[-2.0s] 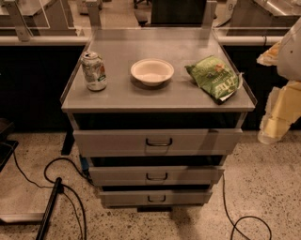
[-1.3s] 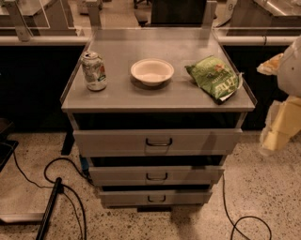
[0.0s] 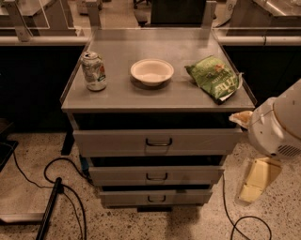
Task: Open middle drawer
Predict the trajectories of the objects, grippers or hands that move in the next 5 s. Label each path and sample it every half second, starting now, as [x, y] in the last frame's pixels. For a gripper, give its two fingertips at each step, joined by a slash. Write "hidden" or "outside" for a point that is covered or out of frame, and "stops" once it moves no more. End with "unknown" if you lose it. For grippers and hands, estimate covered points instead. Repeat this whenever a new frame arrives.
white gripper with yellow fingers: [230, 118]/[241, 203] [208, 144]/[216, 227] [195, 160]/[202, 237] [185, 171]/[190, 238] [175, 182]/[175, 238] [168, 188]/[164, 238] [168, 188]/[161, 238] [165, 184]/[155, 238] [166, 181]/[153, 237] [164, 180]/[151, 233] [164, 180]/[151, 233]

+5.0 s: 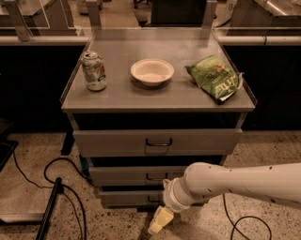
gray drawer with metal handle: [156, 175] [156, 175] [156, 175] [156, 175] [156, 175] [156, 176] [156, 177] [156, 182] [157, 183] [157, 186] [157, 189]
white gripper with yellow fingers: [164, 180]/[151, 233] [161, 179]/[147, 226] [159, 176]/[145, 221] [156, 175]/[143, 218] [154, 175]/[141, 218] [154, 176]/[140, 220] [153, 177]/[140, 222] [154, 184]/[141, 230] [156, 187]/[143, 234] [156, 194]/[144, 236] [156, 201]/[145, 238]

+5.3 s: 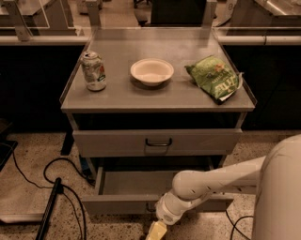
gray drawer with metal handle: [157, 191] [157, 191] [157, 192] [158, 192] [158, 192] [158, 192] [158, 192] [158, 192] [157, 195] [157, 197] [158, 198]
white gripper with yellow fingers: [156, 205]/[146, 238] [159, 210]/[149, 238] [161, 216]/[152, 238] [162, 217]/[154, 238] [160, 211]/[152, 238] [157, 207]/[151, 238] [157, 207]/[150, 238] [157, 207]/[150, 238] [162, 213]/[155, 238] [162, 215]/[156, 238] [163, 218]/[158, 238]

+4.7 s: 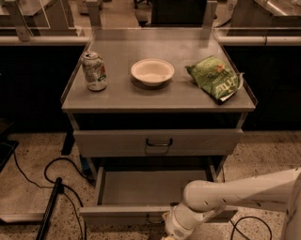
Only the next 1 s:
white gripper with yellow fingers: [163, 216]/[157, 238] [165, 221]/[160, 238] [172, 231]/[166, 238]

